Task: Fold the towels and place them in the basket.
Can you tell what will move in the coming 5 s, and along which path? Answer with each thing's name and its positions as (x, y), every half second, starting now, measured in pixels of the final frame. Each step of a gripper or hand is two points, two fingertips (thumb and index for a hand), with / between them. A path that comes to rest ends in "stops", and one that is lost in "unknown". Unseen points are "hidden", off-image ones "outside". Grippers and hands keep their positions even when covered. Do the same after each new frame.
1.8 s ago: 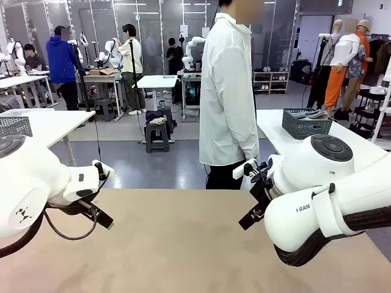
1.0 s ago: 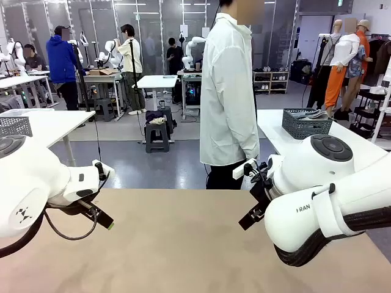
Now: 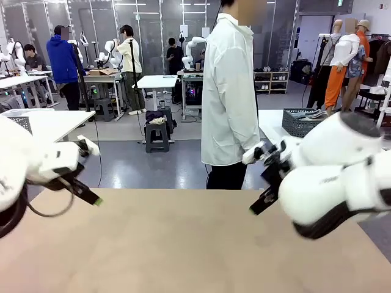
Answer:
cream towel: (309, 117) (309, 117) (309, 117) (309, 117) (309, 117) (309, 117) (309, 117) (309, 117) (309, 117) (307, 117) (304, 110)
dark gray perforated basket: (307, 124) (307, 124) (307, 124) (307, 124) (307, 124) (307, 124) (307, 124) (307, 124) (307, 124) (305, 124) (302, 117)
blue-gray towel: (307, 115) (307, 115) (307, 115) (307, 115) (307, 115) (307, 115) (307, 115) (307, 115) (307, 115) (306, 115) (304, 107)
pale teal towel: (308, 116) (308, 116) (308, 116) (308, 116) (308, 116) (308, 116) (308, 116) (308, 116) (308, 116) (307, 116) (304, 108)
hand on the left: (256, 162)/(252, 165) (256, 161)/(249, 164) (257, 160)/(250, 163) (258, 159)/(250, 162) (255, 152)/(247, 155) (253, 150)/(245, 153) (262, 155)/(254, 158) (291, 140)/(286, 145) (312, 127)/(308, 134) (314, 122)/(311, 130) (310, 114)/(308, 122)
robot's left gripper: (101, 205)/(84, 192) (51, 152)/(43, 137) (2, 122)/(3, 105) outside outside outside outside outside stops
robot's right gripper: (270, 197)/(251, 213) (317, 135)/(303, 153) (346, 108)/(343, 127) (357, 105)/(360, 126) (359, 105)/(362, 126) (363, 101)/(370, 123) (377, 86)/(389, 107) (380, 89)/outside stops

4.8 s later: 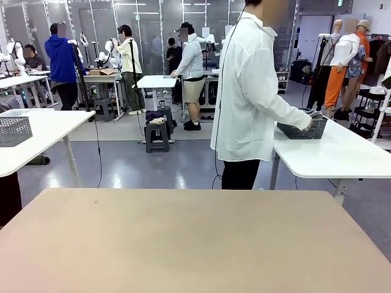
cream towel: (305, 117) (303, 99) (301, 81) (292, 88) (293, 116) hidden hidden hidden hidden (293, 116) (293, 116)
dark gray perforated basket: (302, 124) (303, 106) (305, 88) (309, 76) (312, 70) (316, 99) (320, 128) (331, 141) (346, 144) (360, 147) (360, 147)
blue-gray towel: (305, 114) (302, 96) (300, 78) (293, 82) (291, 112) hidden hidden hidden hidden (290, 112) (289, 112)
green towel: hidden hidden hidden (298, 74) (272, 115) hidden hidden hidden hidden (272, 116) hidden
pale teal towel: (305, 115) (303, 97) (301, 79) (293, 85) (291, 111) hidden hidden hidden hidden (291, 111) (291, 111)
hand on the left: (311, 122)/(307, 130) (310, 102)/(308, 110) (309, 82)/(309, 91) (315, 71)/(316, 78) (316, 66)/(320, 71) (320, 92)/(324, 99) (323, 118)/(327, 126) (308, 135)/(309, 143) (281, 147)/(278, 153) (254, 158)/(246, 164) (275, 145)/(268, 151)
hand on the right: outside outside (288, 76)/(291, 78) (290, 67)/(294, 68) (292, 62)/(296, 64) (302, 85)/(306, 88) (311, 109)/(316, 112) (309, 117)/(313, 121) (299, 115)/(302, 119) (289, 114)/(291, 118) (281, 100)/(283, 104)

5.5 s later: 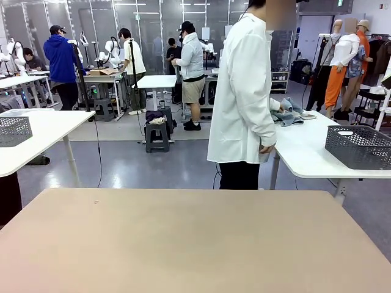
cream towel: (293, 116) (286, 121) (279, 126) (240, 148) (216, 170) (191, 159) (171, 229) (170, 244) (174, 243) stops
hand on the left: (268, 148)/(260, 153) (275, 125)/(273, 131) (283, 102)/(286, 109) (241, 126)/(240, 133) (184, 149)/(185, 155) (144, 124)/(145, 131) (124, 176)/(122, 184) (130, 194)/(129, 201) (141, 197)/(141, 205) (172, 183)/(170, 191) (216, 164)/(214, 170)
hand on the right: (282, 109)/(284, 112) (280, 98)/(284, 102) (278, 87)/(284, 92) (253, 106)/(256, 113) (238, 143)/(235, 150) (236, 132)/(230, 141) (230, 175)/(233, 184) (225, 194)/(226, 203) (222, 198)/(223, 208) (230, 180)/(234, 189) (240, 156)/(243, 163)

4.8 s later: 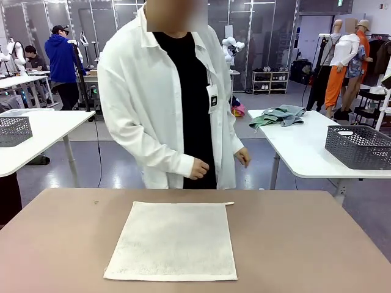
green towel: (265, 120) (265, 120) (265, 120) (265, 120) hidden hidden hidden (273, 115) hidden hidden (278, 115)
hand on the left: (208, 167)/(206, 173) (228, 159)/(226, 165) (250, 139)/(247, 146) (263, 134)/(261, 140) outside outside outside (298, 77)/(297, 83) (305, 78)/(307, 83) (306, 80)/(310, 84) (292, 79)/(294, 84)
hand on the right: (243, 161)/(246, 167) (237, 150)/(239, 156) (252, 123)/(257, 127) outside outside outside outside outside outside outside outside
robot's left gripper: outside outside (3, 98)/(16, 77) (48, 152)/(66, 127) (47, 179)/(66, 153) (49, 178)/(68, 152) (77, 213)/(92, 184) (98, 263)/(111, 233) (101, 289)/(114, 258) (106, 287)/(118, 256) (105, 289)/(117, 257)
robot's right gripper: (381, 89)/outside (381, 89)/outside (333, 87)/(347, 111) (265, 144)/(272, 175) (261, 171)/(265, 201) (259, 170)/(264, 200) (248, 200)/(248, 232) (232, 240)/(228, 273) (229, 259)/outside (228, 261)/outside (230, 258)/(229, 292)

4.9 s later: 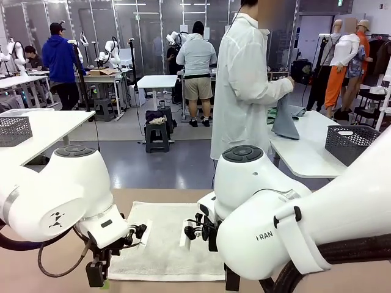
blue-gray towel: (285, 114) (286, 113) (288, 111) (316, 100) (315, 118) (304, 133) (295, 133) (291, 132) (293, 131) (294, 133) (296, 133)
hand on the left: (292, 79)/(293, 85) (294, 77)/(295, 83) (296, 74)/(297, 81) (321, 70)/(324, 76) (313, 104)/(314, 111) (295, 134)/(293, 141) (284, 136)/(280, 142) (295, 125)/(293, 131) (310, 123)/(310, 128) (309, 128)/(312, 131) (301, 132)/(307, 133)
hand on the right: outside outside outside (307, 69)/(313, 67) outside outside outside (283, 105)/(287, 108) outside outside outside
robot's left gripper: (106, 288)/(118, 256) outside/(115, 265) outside/(116, 267) (110, 292)/(120, 263) outside/(121, 263) (112, 292)/(121, 265) (113, 287)/(121, 263) (113, 283)/(118, 266) (112, 281)/(117, 265) (110, 281)/(116, 265) (108, 283)/(114, 267)
robot's right gripper: (229, 259)/(229, 292) (229, 262)/outside (227, 263)/outside (228, 263)/outside (230, 266)/outside (229, 270)/outside stops

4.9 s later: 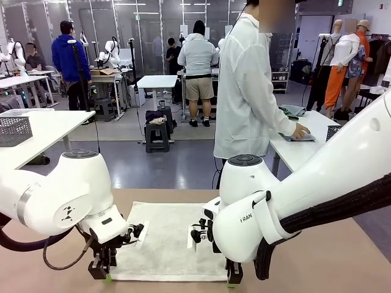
cream towel: (175, 242) (175, 242) (175, 242) (175, 241) (174, 235) (173, 229) (174, 229) (174, 226) (175, 224) (175, 221) (176, 219)
blue-gray towel: (296, 134) (296, 131) (295, 129) (293, 127) (293, 130) (293, 134) (293, 134) hidden (291, 133) (291, 136) (305, 146)
hand on the left: (303, 133)/(310, 133) (292, 129)/(295, 133) (286, 128)/(285, 134) (286, 131)/(284, 137) (285, 133)/(284, 139) outside outside outside (298, 132)/(294, 139) (291, 132)/(287, 137) outside
hand on the right: outside outside (284, 114)/(288, 117) (291, 112)/(296, 113) (297, 122)/(305, 123) (297, 132)/(306, 134) (296, 131)/(303, 135) outside outside outside (311, 147)/(320, 148)
robot's left gripper: (107, 283)/(114, 267) (109, 280)/(113, 270) (111, 275)/(111, 274) (110, 275)/(111, 273) (110, 259)/(110, 258) (108, 250)/(109, 248) (108, 251)/(109, 250) (116, 221)/(116, 220) (135, 203)/(136, 202) (137, 198)/(137, 197) (139, 198)/(139, 198)
robot's right gripper: (229, 272)/(230, 288) (229, 275)/(230, 286) (229, 279)/(229, 280) (229, 279)/(229, 280) (228, 263)/(228, 264) (229, 251)/(229, 252) (229, 249)/(229, 250) (224, 213)/(224, 214) (214, 206)/(214, 207) (217, 204)/(217, 204) (219, 201)/(219, 201)

